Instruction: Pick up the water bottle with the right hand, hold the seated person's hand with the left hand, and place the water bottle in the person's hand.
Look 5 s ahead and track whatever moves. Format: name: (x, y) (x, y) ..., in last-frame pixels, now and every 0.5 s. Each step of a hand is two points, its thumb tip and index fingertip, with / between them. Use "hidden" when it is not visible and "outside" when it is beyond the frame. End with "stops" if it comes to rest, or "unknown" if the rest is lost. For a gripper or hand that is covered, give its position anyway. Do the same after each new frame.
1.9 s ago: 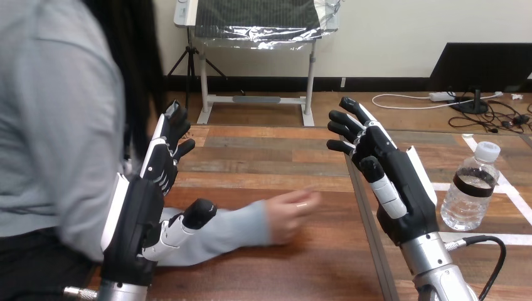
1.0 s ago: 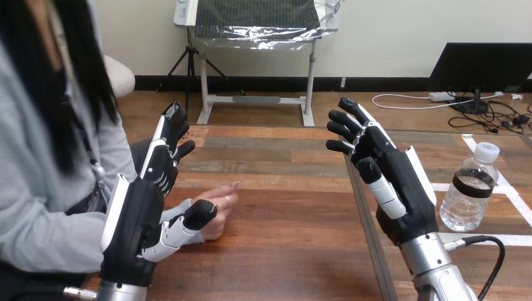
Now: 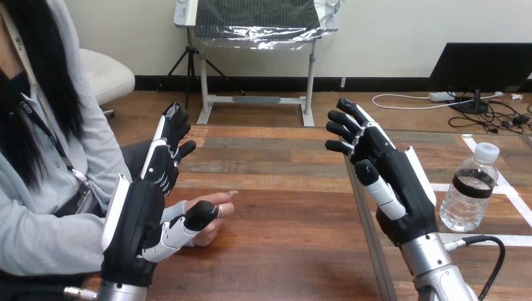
left robot hand: (214, 208)/(176, 103) (213, 208)/(174, 103) (212, 210)/(174, 104) (211, 211)/(173, 105) (211, 212)/(172, 105) (209, 213)/(171, 105) (209, 213)/(170, 105) (208, 214)/(169, 105) (206, 215)/(166, 107) (203, 217)/(164, 110) (202, 217)/(161, 108)
right robot hand: (360, 164)/(338, 102) (382, 151)/(373, 90) (411, 128)/(420, 65) (430, 99)/(457, 38) (441, 72)/(481, 16) (446, 59)/(496, 7) (447, 72)/(501, 25) (448, 97)/(504, 54) (451, 118)/(505, 80) (452, 138)/(506, 104) (450, 154)/(502, 123)

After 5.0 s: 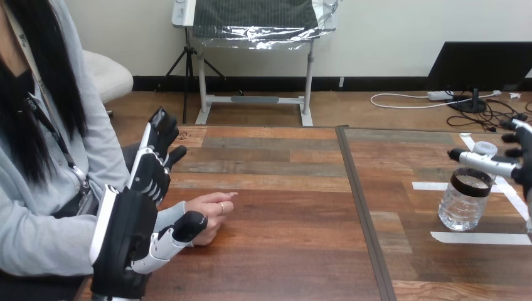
clear water bottle with black band: (470, 188) (470, 188) (470, 188) (467, 188) (466, 188) (461, 189) (462, 188) (456, 187) (443, 181) (427, 174) (410, 168)
left robot hand: (202, 217)/(161, 108) (199, 217)/(159, 105) (195, 222)/(152, 111) (195, 225)/(155, 112) (194, 227)/(155, 111) (192, 228)/(155, 111) (192, 230)/(157, 112) (195, 232)/(161, 114) (210, 230)/(173, 123) (220, 232)/(175, 136) (219, 237)/(170, 147)
right robot hand: (450, 154)/(502, 123) (441, 170)/(493, 142) (436, 188)/(490, 160) (431, 205)/(482, 175) (431, 204)/(477, 176) (428, 198)/(459, 178) (430, 193)/(450, 177) (427, 189)/(442, 173) (415, 183)/(430, 168) (399, 177)/(414, 162) (382, 171)/(396, 155)

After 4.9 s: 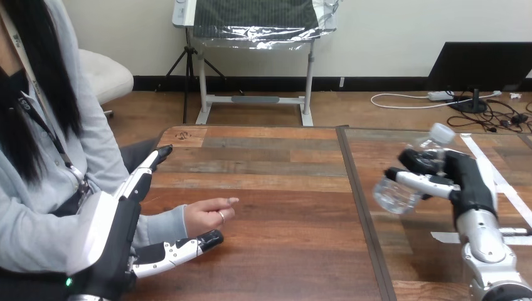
clear water bottle with black band: (413, 170) (396, 160) (383, 145) (373, 128) (364, 111) (361, 105) (361, 105) (365, 107) (371, 103) stops
left robot hand: (222, 236)/(171, 147) (208, 241)/(163, 148) (191, 243)/(160, 145) (190, 242)/(172, 149) (190, 241)/(185, 153) (190, 258)/(191, 183) (190, 274)/(193, 208) (189, 282)/(191, 214) (183, 288)/(188, 216) (183, 287)/(187, 216) (181, 286)/(185, 220)
right robot hand: (386, 173)/(400, 157) (369, 165)/(382, 147) (357, 150)/(369, 132) (346, 136)/(357, 114) (336, 121)/(346, 97) (333, 117)/(342, 91) (333, 118)/(342, 92) (336, 119)/(346, 93) (341, 115)/(352, 88) stops
person's hand: (238, 200)/(234, 214) (239, 205)/(235, 218) (242, 207)/(237, 219) (243, 207)/(238, 219) (245, 208)/(239, 219) (247, 209)/(240, 220) (249, 213)/(242, 223) (252, 219)/(244, 229) (256, 224)/(246, 234) (257, 223)/(248, 235) (258, 230)/(249, 242)

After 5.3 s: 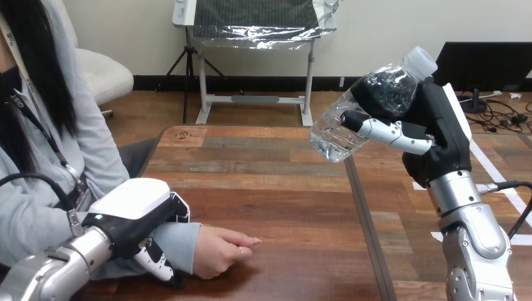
clear water bottle with black band: (372, 106) (359, 113) (347, 128) (335, 146) (324, 160) (312, 168) (301, 175) (297, 176) (297, 174) (297, 171) (298, 166)
left robot hand: (179, 284)/(185, 225) (178, 280)/(183, 222) (181, 275)/(187, 217) (188, 266)/(194, 209) (197, 257)/(201, 198) (203, 250)/(205, 191) (209, 243)/(212, 183) (213, 236)/(217, 177) (215, 236)/(219, 175) (215, 234)/(220, 173) (216, 232)/(221, 170)
right robot hand: (342, 119)/(352, 90) (330, 126)/(340, 98) (320, 141)/(328, 114) (312, 157)/(319, 132) (303, 169)/(309, 145) (291, 179)/(297, 155) (280, 188)/(285, 164) (274, 191)/(278, 168) (273, 189)/(277, 166) (273, 186)/(277, 163) (273, 181)/(278, 158)
person's hand: (260, 240)/(251, 252) (258, 241)/(250, 253) (259, 228)/(262, 254) (263, 207)/(283, 250) (269, 195)/(298, 242) (275, 193)/(306, 234) (278, 190)/(311, 227) (278, 187)/(303, 219) (278, 184)/(301, 216) (278, 181)/(301, 213) (278, 176)/(301, 210)

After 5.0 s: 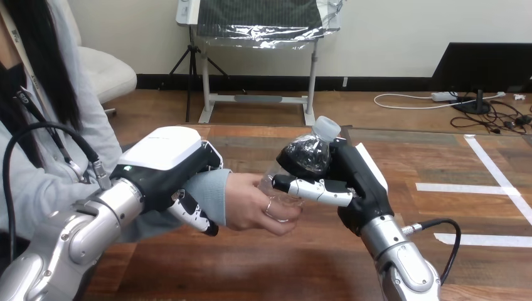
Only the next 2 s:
clear water bottle with black band: (298, 166) (298, 162) (293, 157) (290, 152) (291, 150)
left robot hand: (216, 232)/(221, 170) (215, 229)/(220, 167) (221, 224)/(233, 162) (234, 219)/(244, 133) (240, 217)/(243, 115)
right robot hand: (273, 181)/(278, 158) (271, 179)/(277, 155) (263, 179)/(274, 138) (260, 174)/(276, 119) (271, 162)/(288, 106)
person's hand: (278, 176)/(301, 210) (278, 173)/(300, 205) (278, 170)/(300, 201) (278, 170)/(301, 198) (278, 168)/(302, 195)

